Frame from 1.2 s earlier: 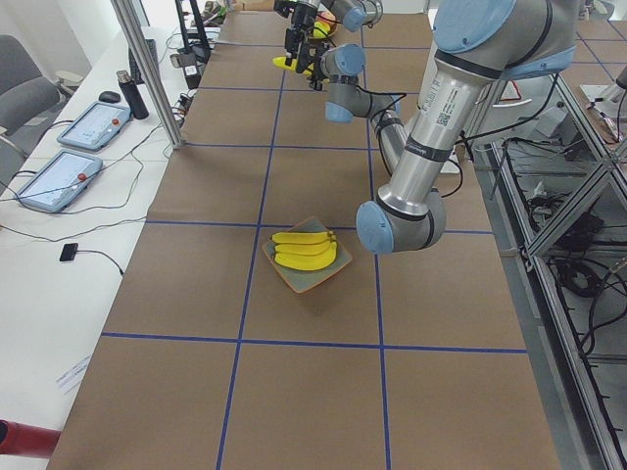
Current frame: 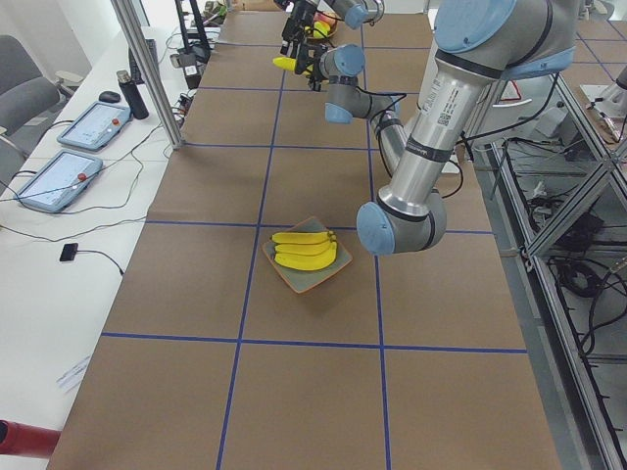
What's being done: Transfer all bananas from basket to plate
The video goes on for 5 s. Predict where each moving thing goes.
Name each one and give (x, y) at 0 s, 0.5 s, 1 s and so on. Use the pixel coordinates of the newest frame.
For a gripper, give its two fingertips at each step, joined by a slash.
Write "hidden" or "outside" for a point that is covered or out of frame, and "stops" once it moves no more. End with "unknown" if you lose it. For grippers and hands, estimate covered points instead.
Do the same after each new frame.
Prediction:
yellow banana: (296, 67) (296, 88) (296, 110) (295, 135) (292, 168) (294, 193) (295, 218) (298, 240) (306, 249) stops
robot's left gripper: (309, 77)/(311, 65) (311, 89)/(313, 78) (312, 114)/(313, 103) (303, 143)/(305, 131) (295, 183)/(301, 174) (288, 227)/(296, 219) (285, 240)/(295, 236) (294, 239)/(304, 236) (293, 239)/(315, 233) (292, 236)/(316, 230) (286, 245)/(307, 227)
robot's right gripper: (284, 56)/(293, 61) (275, 53)/(281, 54) (266, 43)/(270, 40) (273, 27)/(275, 21) (283, 13)/(281, 6) (290, 9)/(286, 1) stops

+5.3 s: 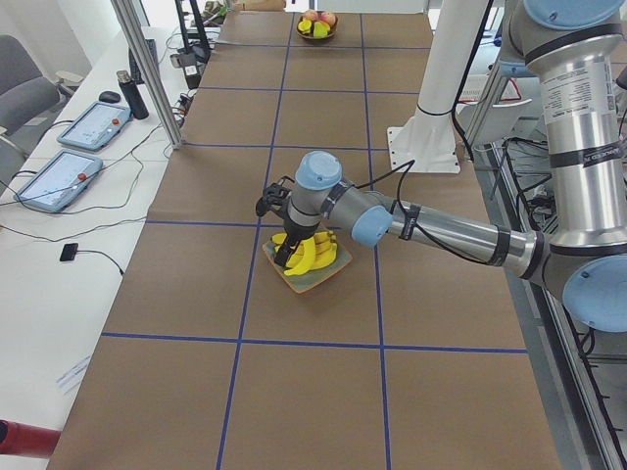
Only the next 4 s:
robot's left gripper: (283, 266)/(300, 241) (298, 333)/(309, 301) (317, 358)/(323, 323) (316, 349)/(323, 314) (317, 347)/(323, 311) (319, 349)/(326, 313) (325, 353)/(330, 318) (329, 356)/(334, 320) (329, 356)/(334, 321)
robot's right gripper: (295, 5)/outside outside outside outside (308, 2)/outside stops

